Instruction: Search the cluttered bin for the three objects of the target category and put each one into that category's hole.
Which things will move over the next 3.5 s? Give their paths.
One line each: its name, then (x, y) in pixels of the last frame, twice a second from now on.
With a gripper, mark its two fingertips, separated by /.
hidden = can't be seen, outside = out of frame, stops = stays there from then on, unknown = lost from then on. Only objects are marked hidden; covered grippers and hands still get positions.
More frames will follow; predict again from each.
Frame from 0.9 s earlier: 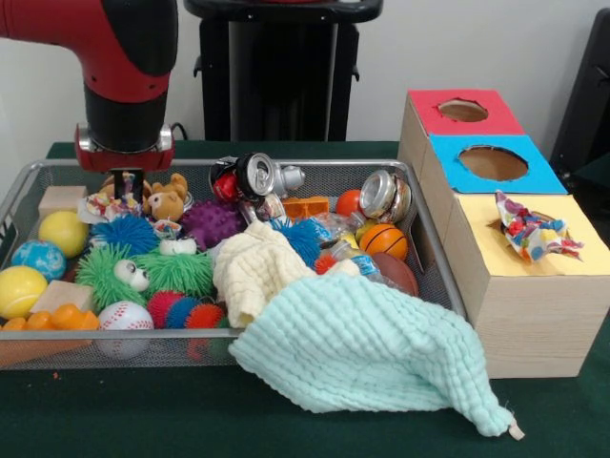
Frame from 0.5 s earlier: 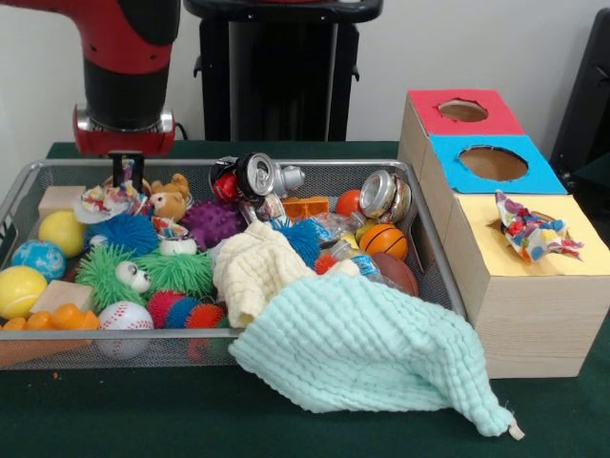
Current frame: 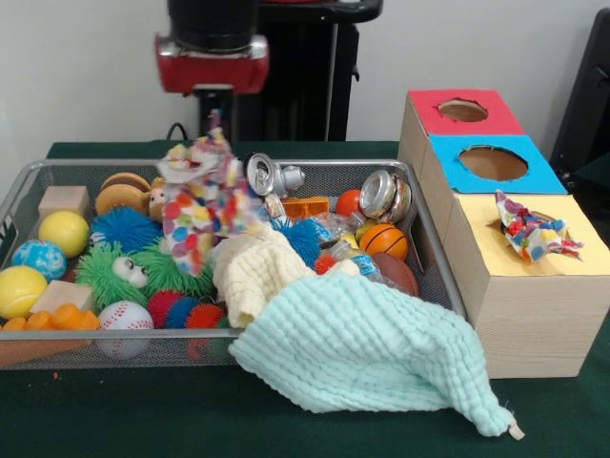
crumpled polka-dot paper: (205, 196) (387, 188) (491, 181) (499, 176) (500, 188) (524, 205) (538, 214) (524, 246)
gripper: (188, 154)/(188, 154) (401, 140)/(401, 140) (531, 148)/(531, 148) (520, 162)/(520, 162) (506, 160)/(506, 160) (537, 149)/(537, 149) (561, 148)/(561, 148) (531, 209)/(531, 209)

